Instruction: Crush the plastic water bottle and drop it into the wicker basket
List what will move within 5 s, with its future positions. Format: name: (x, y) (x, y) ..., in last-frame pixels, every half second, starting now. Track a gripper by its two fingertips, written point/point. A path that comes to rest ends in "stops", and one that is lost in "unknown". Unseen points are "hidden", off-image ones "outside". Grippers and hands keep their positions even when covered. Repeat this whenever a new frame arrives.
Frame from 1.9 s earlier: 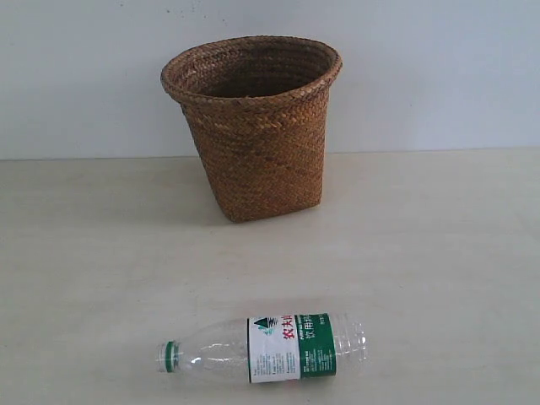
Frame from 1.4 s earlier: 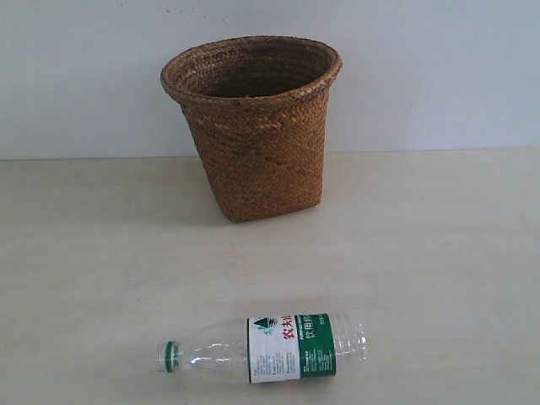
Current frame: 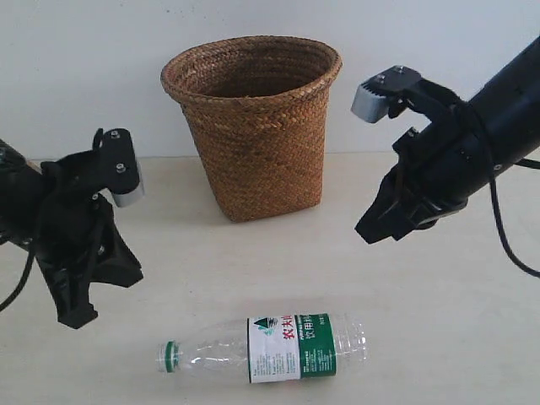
robot's left gripper: (136, 273)/(137, 277) (171, 315)/(151, 381) (181, 325)/(169, 387) (184, 344)/(176, 383) (184, 348)/(178, 379) (185, 347)/(180, 378) (185, 346)/(180, 377) (184, 349)/(179, 379) (185, 350)/(181, 380) stops
robot's right gripper: (360, 234)/(360, 234) (352, 263)/(352, 263) (348, 264)/(348, 264) (347, 263)/(347, 263) (309, 270)/(309, 270) (274, 308)/(274, 308) (259, 326)/(259, 326) (259, 349)/(259, 349) (262, 361)/(262, 361) (275, 335)/(275, 335) (291, 299)/(291, 299)

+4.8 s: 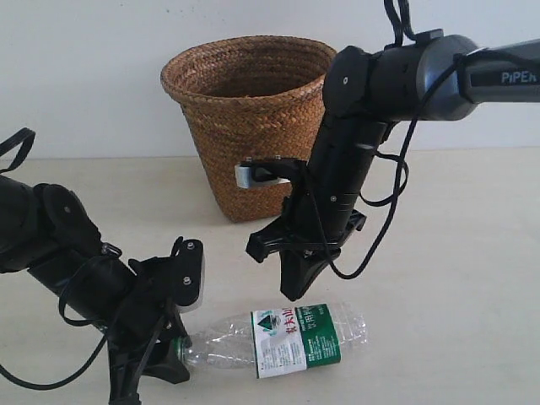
clear plastic water bottle: (272, 342) (273, 343) (270, 348) (272, 348) (275, 341) (286, 315) (287, 192) (248, 23) (255, 68) (262, 113) (267, 140)
robot's left gripper: (188, 350)/(185, 380) (188, 350)/(185, 380) (188, 350)/(185, 380) (188, 354)/(185, 384) (190, 353)/(187, 383) (198, 335)/(194, 366) (207, 200)/(206, 226) (187, 14)/(223, 56) (193, 69)/(196, 72) (52, 149)/(55, 150) outside/(1, 155)
robot's right gripper: (287, 295)/(287, 295) (314, 322)/(314, 322) (316, 351)/(316, 351) (314, 356)/(314, 356) (327, 248)/(327, 248) (475, 234)/(475, 234) (519, 226)/(520, 226) (502, 219)/(502, 219) (524, 219)/(524, 219) outside outside

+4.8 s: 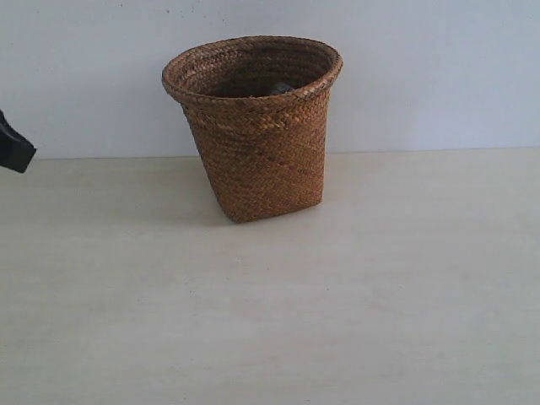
robot's left gripper: (20, 148)/(24, 149) outside outside outside outside outside outside outside outside stops

